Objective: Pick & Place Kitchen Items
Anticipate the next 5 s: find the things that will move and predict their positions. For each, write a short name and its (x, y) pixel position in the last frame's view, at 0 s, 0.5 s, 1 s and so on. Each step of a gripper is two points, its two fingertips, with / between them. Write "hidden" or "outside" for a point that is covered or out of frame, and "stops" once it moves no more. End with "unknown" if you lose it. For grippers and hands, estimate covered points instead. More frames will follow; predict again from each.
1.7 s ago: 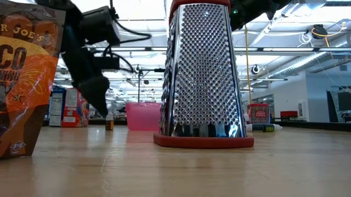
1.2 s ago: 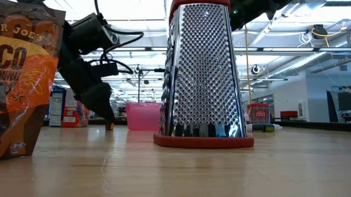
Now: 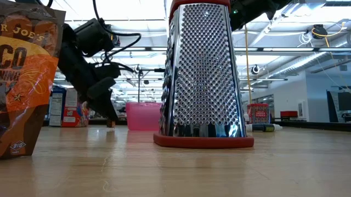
small brown bottle with white cap: (111, 118) (124, 97) (135, 79) hidden hidden hidden hidden hidden hidden hidden hidden
robot's left gripper: (116, 119)/(117, 119) (131, 87)/(133, 86) (140, 81)/(142, 80) (144, 92)/(146, 92) (150, 102)/(151, 101) (146, 108)/(151, 108) (143, 105)/(151, 104) (139, 101)/(146, 100) (143, 97)/(150, 96) (149, 93)/(155, 92) (157, 88)/(162, 86)
robot's right gripper: (183, 49)/(186, 52) (183, 49)/(186, 52) (183, 49)/(186, 51) (183, 48)/(186, 51) (183, 48)/(186, 51) (184, 51)/(187, 54) (188, 54)/(191, 57) (219, 63)/(222, 65) (251, 78)/(254, 75) (260, 91)/(262, 89) (262, 101)/(264, 99)

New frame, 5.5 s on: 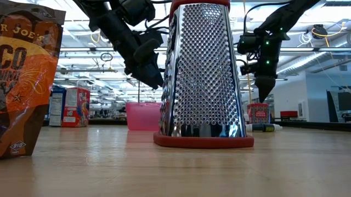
robot's right gripper: (264, 105)/(265, 100) (261, 105)/(262, 101) (262, 110)/(262, 106) (261, 114)/(261, 111) (262, 115)/(261, 113) (263, 116)/(263, 116) (261, 100)/(261, 100) (268, 97)/(274, 96) (264, 107)/(281, 106) (249, 106)/(271, 109) (252, 110)/(276, 113)

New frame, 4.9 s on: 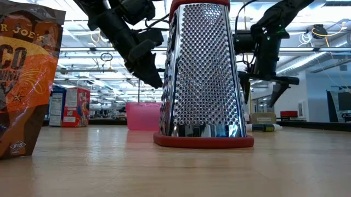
red rectangular tin: (263, 119) (264, 118) (263, 117) (263, 117) (264, 117) (264, 117) (257, 109) hidden hidden hidden hidden
robot's right gripper: (249, 108)/(273, 111) (250, 115)/(275, 119) (253, 124)/(278, 126) (251, 124)/(275, 126) (252, 122)/(276, 125) (256, 121)/(267, 122) (244, 114)/(254, 115) (229, 88)/(237, 89) (203, 69)/(208, 73) (190, 73)/(195, 76) (189, 85)/(194, 87)

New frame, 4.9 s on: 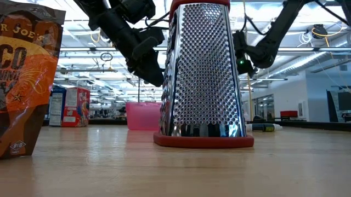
robot's right gripper: (189, 84)/(193, 86) (186, 87)/(190, 90) (188, 88)/(192, 90) (188, 88)/(193, 90) (187, 88)/(195, 90) (188, 86)/(196, 86) (215, 76)/(220, 78) (260, 65)/(257, 74) (333, 19)/(318, 39) outside outside

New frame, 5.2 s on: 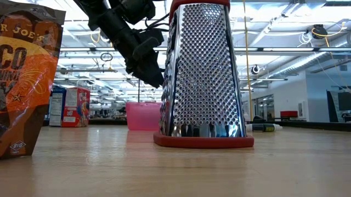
green food package: hidden hidden hidden hidden hidden (335, 66) (276, 62) (228, 60) hidden hidden hidden
robot's right gripper: outside outside outside outside outside outside (264, 47)/(264, 47) (226, 60)/(226, 60) (214, 75)/(214, 75) (214, 94)/(214, 94) (212, 93)/(214, 96)

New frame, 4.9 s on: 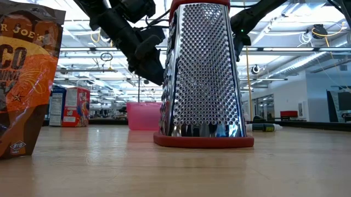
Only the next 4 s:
robot's right gripper: (213, 94)/(214, 95) (208, 91)/(212, 96) (207, 75)/(212, 82) (251, 50)/(252, 60) (328, 9)/(325, 24) outside outside outside outside

